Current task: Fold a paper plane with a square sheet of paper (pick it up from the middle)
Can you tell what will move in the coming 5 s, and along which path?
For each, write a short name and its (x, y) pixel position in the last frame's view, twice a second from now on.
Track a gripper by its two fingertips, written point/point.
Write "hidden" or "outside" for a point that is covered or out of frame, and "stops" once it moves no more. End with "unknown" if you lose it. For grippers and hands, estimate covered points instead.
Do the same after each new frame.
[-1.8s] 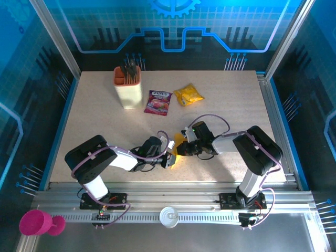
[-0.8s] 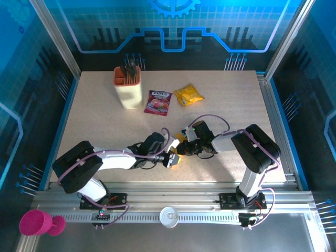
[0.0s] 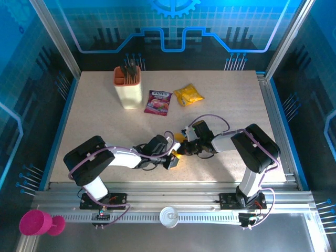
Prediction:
orange folded paper plane: (178, 147) (178, 147) (178, 147) (178, 147) (179, 146) (179, 145) (178, 145) (174, 144) (173, 143) (178, 137) (184, 129)
robot's left gripper: (178, 161)/(178, 161) (176, 168)/(176, 168) (171, 168)/(171, 168) (179, 162)/(179, 162) stops
robot's right gripper: (176, 153)/(176, 153) (176, 153)/(176, 153) (176, 153)/(176, 153) (176, 153)/(176, 153) (177, 151)/(177, 151) (179, 151)/(179, 151) (175, 157)/(175, 157) (175, 151)/(175, 151) (176, 142)/(176, 142) (178, 137)/(178, 137) (188, 123)/(188, 123)

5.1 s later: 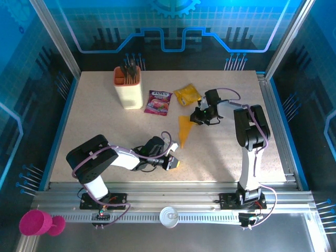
orange folded paper plane: (185, 128) (182, 142) (178, 154) (177, 158) (178, 156) stops
robot's left gripper: (178, 164)/(178, 164) (181, 159)/(181, 159) (181, 158)/(181, 158) (181, 163)/(181, 163) (184, 162)/(184, 162) (185, 162)/(185, 162) (185, 162)/(185, 162) (183, 162)/(184, 163) (168, 138)/(176, 139) (160, 146)/(167, 145) (163, 147)/(169, 146)
robot's right gripper: (190, 122)/(190, 122) (186, 129)/(187, 130) (180, 147)/(180, 147) (178, 148)/(178, 148) (178, 140)/(180, 141) (184, 130)/(186, 131) (180, 145)/(180, 146) (188, 129)/(188, 129) (189, 155)/(190, 155) (185, 155)/(185, 155) (182, 150)/(182, 150)

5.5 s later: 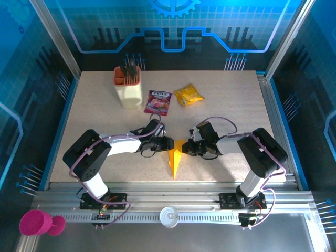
orange folded paper plane: (176, 155) (176, 154) (170, 151) (161, 153) (160, 154) (159, 156) (159, 157) (160, 157) (160, 156) (160, 152) (160, 151)
robot's left gripper: (167, 147)/(173, 146) (173, 145)/(175, 145) (170, 143)/(170, 143) (162, 140)/(162, 140) (160, 141)/(164, 142) (156, 145)/(163, 146) (155, 147)/(165, 148) (156, 147)/(167, 148) (155, 148)/(166, 149) (159, 139)/(171, 141) (142, 115)/(163, 116)
robot's right gripper: (181, 151)/(182, 151) (181, 151)/(182, 151) (184, 146)/(184, 146) (191, 154)/(192, 155) (192, 156)/(192, 156) (191, 156)/(192, 156) (192, 156)/(193, 157) (192, 156)/(193, 156) (192, 156)/(193, 156) (192, 155)/(193, 155) (202, 126)/(217, 131)

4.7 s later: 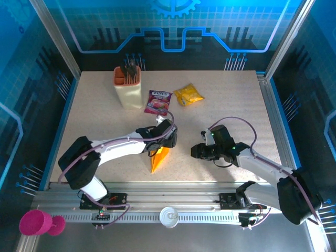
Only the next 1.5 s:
robot's left gripper: (158, 135)/(172, 138) (108, 110)/(129, 106) (96, 125)/(115, 121) (106, 119)/(124, 118)
robot's right gripper: (191, 153)/(195, 154) (224, 110)/(242, 116) (223, 126)/(241, 126) (218, 117)/(236, 116)

